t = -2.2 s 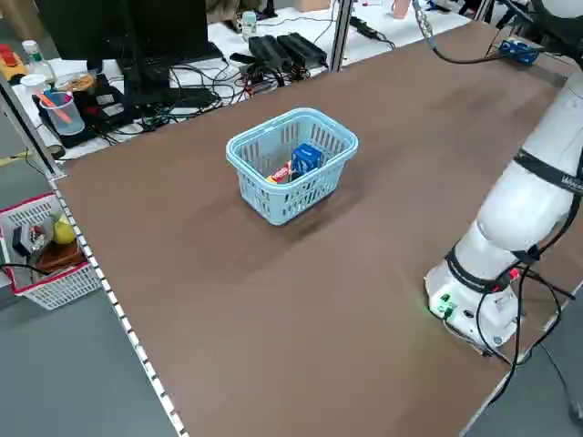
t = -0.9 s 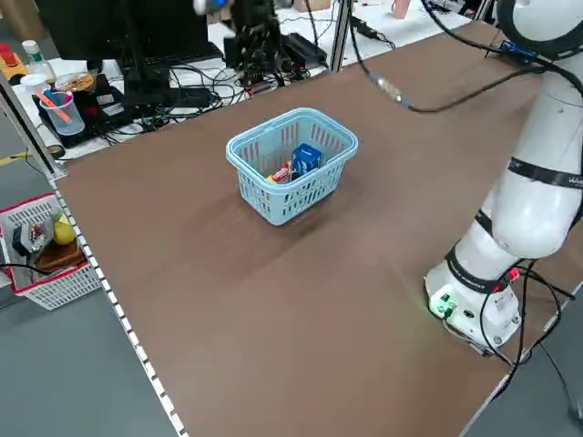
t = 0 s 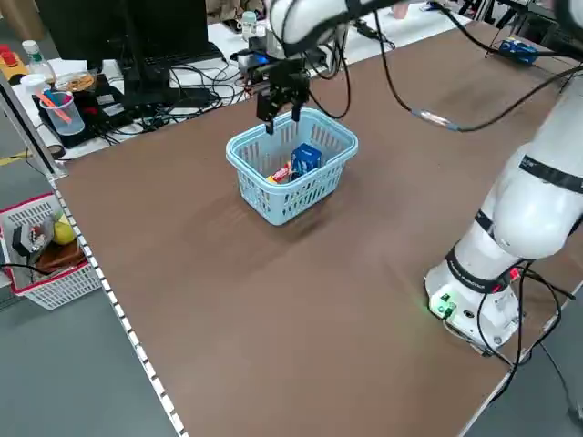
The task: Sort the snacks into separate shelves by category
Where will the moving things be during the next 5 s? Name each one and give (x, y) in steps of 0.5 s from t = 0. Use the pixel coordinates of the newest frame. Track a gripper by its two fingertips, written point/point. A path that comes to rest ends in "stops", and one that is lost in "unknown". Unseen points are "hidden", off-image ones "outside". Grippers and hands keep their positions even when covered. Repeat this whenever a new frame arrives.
blue Oreo box: (305, 166) (305, 166) (305, 166) (303, 163) (309, 153) (345, 114) (382, 75) (422, 66) (465, 76) (466, 87) (468, 98)
left gripper: (270, 134)/(296, 121) (280, 145)/(306, 134) (290, 157)/(315, 147) (291, 154)/(313, 145) (300, 140)/(317, 133) (340, 98)/(352, 92) (380, 57)/(388, 51) (423, 48)/(428, 42) (466, 60)/(473, 55) (468, 71)/(475, 65) (470, 82)/(478, 76)

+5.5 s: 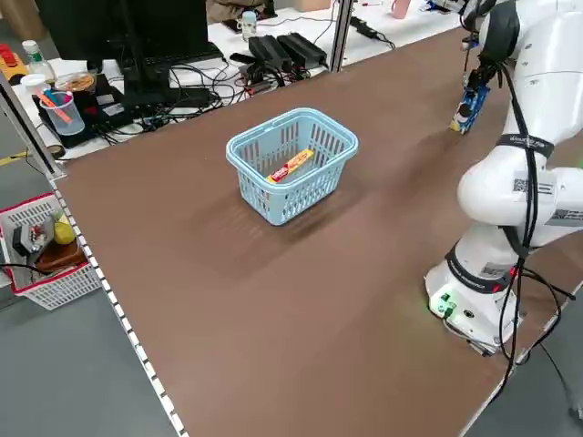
left gripper: (472, 93)/(480, 86) (446, 60)/(456, 54) (420, 27)/(432, 21) (362, 38)/(370, 32) (303, 48)/(309, 43) (303, 85)/(301, 76) (302, 122)/(293, 108) (302, 158)/(285, 141) (301, 169)/(284, 152) (300, 176)/(285, 160) (299, 179)/(287, 166)
right gripper: outside outside outside outside (465, 56)/(479, 52) (469, 64)/(482, 59) (474, 72)/(484, 66) (478, 80)/(486, 73) (476, 85)/(486, 77) (475, 88)/(485, 81) (473, 90)/(483, 83)

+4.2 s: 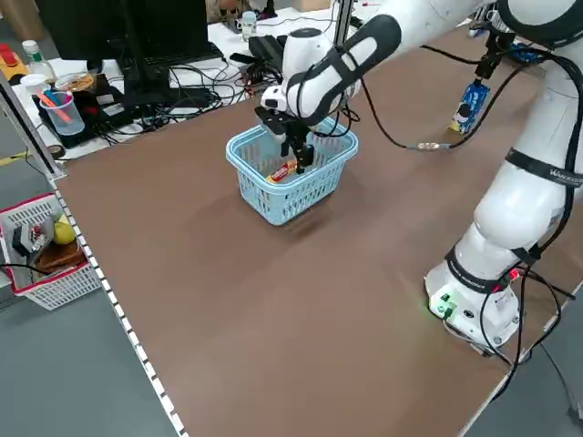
blue Oreo box: (469, 108) (469, 108) (469, 108) (469, 108) (469, 108) (470, 106) (476, 96) (480, 88) hidden hidden hidden
yellow and red snack box: (292, 174) (292, 174) (293, 173) (293, 172) (292, 171) (290, 165) (287, 140) (294, 115) (342, 91) (390, 67) (415, 79)
left gripper: (301, 173)/(284, 156) (300, 178)/(285, 163) (298, 178)/(288, 168) (295, 178)/(290, 170) (293, 178)/(288, 170) (291, 172)/(287, 164) (290, 144)/(285, 135) (299, 117)/(294, 108) (348, 92)/(343, 84) (396, 66)/(392, 59) (423, 78)/(418, 72)
right gripper: (475, 86)/(486, 79) (474, 89)/(484, 81) (473, 90)/(483, 84) (473, 91)/(482, 85) (472, 92)/(481, 86) (473, 91)/(481, 85) (477, 82)/(485, 76) (480, 75)/(488, 68) outside outside outside

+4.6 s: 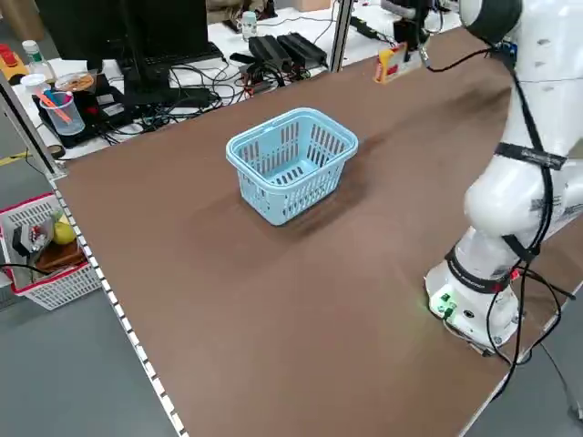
yellow and red snack box: (400, 62) (419, 83) (438, 105) (444, 109) (448, 109) stops
left gripper: (406, 61)/(402, 55) (427, 82)/(422, 76) (448, 102)/(441, 97) (454, 107)/(447, 101) (457, 107)/(449, 100) (435, 81)/(422, 71) (407, 47)/(389, 35) (373, 29)/(356, 16) (332, 33)/(324, 22) (334, 26)/(322, 20) (335, 23)/(319, 18)

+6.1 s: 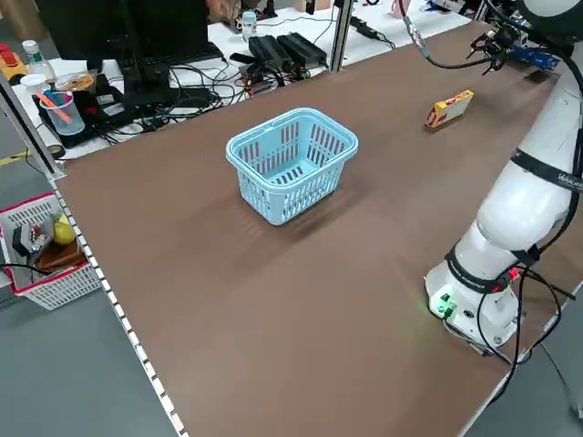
yellow and red snack box: (449, 109) (449, 109) (449, 109) (449, 109) (449, 109) (449, 109) (449, 109) (449, 108) (453, 102) (461, 92) (468, 83)
right gripper: (467, 57)/(484, 75) (464, 61)/(480, 78) (460, 64)/(477, 81) (460, 70)/(476, 87) (461, 78)/(478, 94) (460, 83)/(476, 99) (456, 87)/(472, 103) (458, 89)/(468, 101) (463, 83)/(470, 90) (468, 71)/(476, 76) (474, 58)/(482, 63)

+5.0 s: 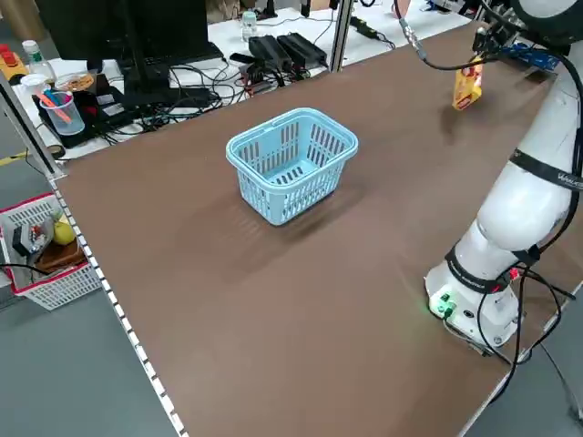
yellow and red snack box: (468, 83) (492, 62) (516, 41) hidden hidden hidden hidden hidden hidden hidden hidden
right gripper: (474, 58)/(482, 63) (491, 39)/(499, 44) (508, 20)/(516, 25) outside outside outside outside outside outside outside outside

